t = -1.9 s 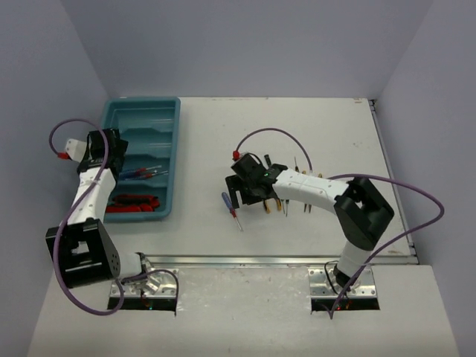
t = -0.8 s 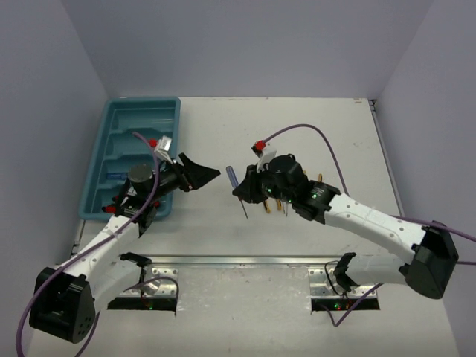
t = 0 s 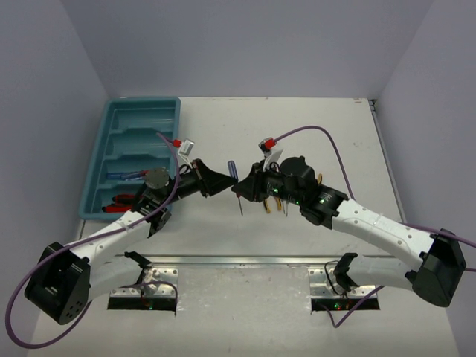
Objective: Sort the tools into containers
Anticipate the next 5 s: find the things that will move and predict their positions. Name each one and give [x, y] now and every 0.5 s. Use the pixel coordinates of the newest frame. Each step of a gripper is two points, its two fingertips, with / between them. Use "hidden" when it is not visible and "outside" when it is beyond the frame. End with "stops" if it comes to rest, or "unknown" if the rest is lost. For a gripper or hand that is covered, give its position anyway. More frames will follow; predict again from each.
blue-handled screwdriver: [236, 187] [232, 192] [210, 165] [154, 169] [145, 176] stops
yellow-handled pliers: [270, 193] [270, 193] [270, 193] [270, 193] [270, 193] [270, 193] [270, 193] [269, 193] [262, 193] [251, 181] [246, 181]
robot's left gripper: [236, 179]/[237, 179] [234, 169]/[237, 171] [230, 162]/[231, 162] [122, 157]/[123, 154] [114, 174]/[119, 149] [124, 148]/[139, 131] [154, 178]/[174, 170] [157, 179]/[176, 172] [174, 179]/[191, 175] [223, 194]/[234, 196] [242, 185]/[250, 187]
robot's right gripper: [233, 189]/[235, 188] [230, 193]/[232, 192] [225, 195]/[243, 186] [257, 182]/[281, 178] [262, 189]/[286, 185] [282, 191]/[292, 191] [277, 192]/[285, 191] [273, 199]/[279, 197] [267, 201]/[268, 200] [254, 187]/[255, 187] [248, 191]/[249, 191]

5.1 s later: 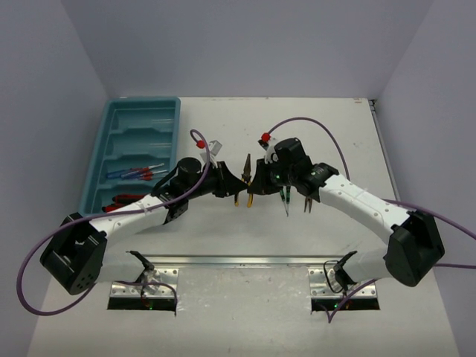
yellow-handled pliers: [245, 181] [231, 173] [159, 143] [131, 136] [149, 146] [153, 144] stops
yellow-handled pliers: [310, 191] [310, 191] [310, 191] [310, 191] [310, 191] [310, 191] [310, 191] [310, 192] [314, 198] [302, 194] [285, 195]
robot's left gripper: [247, 185]/[248, 185] [239, 171]/[240, 171] [149, 138]/[150, 136] [134, 136]/[135, 134] [140, 144]/[145, 126] [122, 123]/[130, 98] [151, 175]/[167, 163] [158, 176]/[176, 168] [170, 175]/[187, 170] [242, 179]/[258, 184] [266, 173]/[278, 176]
robot's right gripper: [249, 190]/[250, 190] [247, 189]/[268, 185] [268, 184]/[292, 181] [270, 188]/[294, 185] [270, 188]/[294, 185] [294, 184]/[318, 188] [320, 182]/[333, 186] [319, 185]/[324, 187] [326, 194]/[326, 194] [297, 184]/[297, 184] [284, 182]/[284, 182]

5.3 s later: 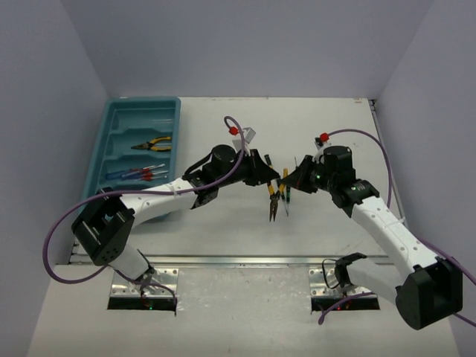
yellow-handled pliers: [276, 195] [216, 160] [142, 134] [137, 137] [137, 144] [138, 149] [138, 149] [138, 149] [138, 149] [138, 149] hidden
black and green precision screwdriver: [298, 173] [298, 173] [298, 173] [298, 173] [298, 173] [298, 173] [299, 173] [301, 177] [274, 177] [246, 174] [204, 144]
robot's left gripper: [277, 173]/[278, 173] [244, 154]/[245, 153] [119, 123]/[120, 122] [115, 133]/[116, 131] [115, 139]/[120, 116] [125, 132]/[135, 113] [155, 172]/[172, 161] [167, 179]/[184, 171] [232, 177]/[243, 179] [249, 164]/[253, 165] [249, 161]/[250, 161]
robot's right gripper: [283, 182]/[283, 182] [282, 175]/[301, 182] [293, 174]/[313, 180] [291, 179]/[311, 185] [289, 180]/[309, 185] [299, 177]/[308, 179] [300, 181]/[307, 182] [300, 182]/[302, 182] [265, 178]/[266, 178] [248, 189]/[249, 189] [246, 187]/[258, 182]

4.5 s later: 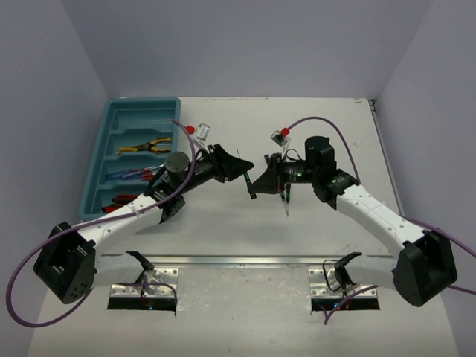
black and green precision screwdriver: [246, 174] [204, 144] [158, 115] [140, 114] [143, 124] stops
black and green precision screwdriver: [288, 196] [288, 196] [288, 196] [288, 196] [288, 196] [283, 196] [275, 195] [273, 194] [273, 194] [277, 196] [280, 198]
black and green precision screwdriver: [282, 193] [282, 193] [282, 193] [282, 193] [282, 193] [278, 193] [270, 192] stops
robot's left gripper: [249, 163]/[253, 164] [251, 163]/[252, 163] [149, 106]/[149, 105] [130, 117]/[133, 109] [130, 106]/[138, 83] [169, 145]/[182, 132] [169, 157]/[186, 149] [171, 164]/[188, 156] [173, 169]/[190, 161] [175, 171]/[192, 164] [185, 171]/[200, 166]
robot's right gripper: [248, 189]/[249, 189] [245, 188]/[255, 182] [273, 181]/[295, 180] [274, 191]/[296, 190] [273, 195]/[296, 196] [290, 189]/[298, 190] [288, 190]/[295, 191] [281, 184]/[289, 185] [274, 188]/[281, 189] [276, 189]/[281, 190] [283, 193]/[283, 193]

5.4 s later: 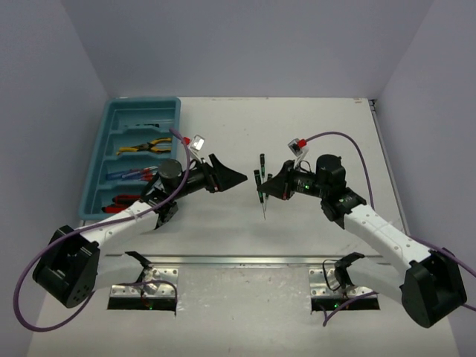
black and green precision screwdriver: [260, 194] [257, 194] [249, 178] [183, 131] [141, 113] [155, 123] stops
black and green precision screwdriver: [268, 192] [268, 192] [268, 192] [268, 192] [268, 192] [268, 192] [268, 192] [272, 194] [265, 202] [261, 207] [260, 208]
robot's left gripper: [237, 176]/[247, 178] [257, 175]/[258, 176] [255, 161]/[256, 161] [126, 111]/[126, 109] [119, 111]/[123, 97] [115, 93]/[121, 69] [154, 157]/[170, 144] [159, 160]/[175, 150] [213, 173]/[225, 171] [253, 182]/[257, 189] [256, 184]/[259, 188]
robot's right gripper: [258, 187]/[258, 187] [254, 189]/[254, 189] [251, 186]/[262, 179] [277, 176]/[299, 176] [279, 181]/[301, 181] [268, 172]/[291, 177] [268, 181]/[281, 183] [273, 185]/[275, 185] [265, 194]/[266, 194] [254, 202]/[254, 201] [254, 201]/[254, 200]

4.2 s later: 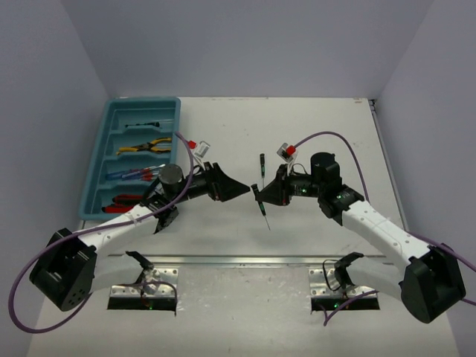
black and green precision screwdriver: [261, 206] [260, 207] [259, 209] [260, 210] [189, 132] [132, 103] [147, 123] stops
black and green precision screwdriver: [263, 170] [263, 170] [263, 170] [263, 170] [263, 170] [263, 170] [263, 170] [263, 170] [266, 169] [257, 181] [250, 182]
robot's left gripper: [241, 183]/[250, 189] [254, 182]/[257, 186] [257, 186]/[258, 188] [258, 186]/[259, 187] [180, 122]/[182, 120] [115, 93]/[115, 91] [125, 106]/[132, 87] [131, 107]/[142, 91] [157, 153]/[170, 140] [219, 173]/[229, 171] [242, 170]/[246, 175]
robot's right gripper: [256, 197]/[257, 196] [254, 202]/[254, 201] [254, 200]/[254, 200] [253, 200]/[254, 196] [269, 183]/[290, 177] [273, 186]/[295, 182] [269, 190]/[291, 187] [259, 167]/[272, 167] [266, 172]/[269, 172] [259, 187]/[259, 187] [247, 188]/[247, 188]

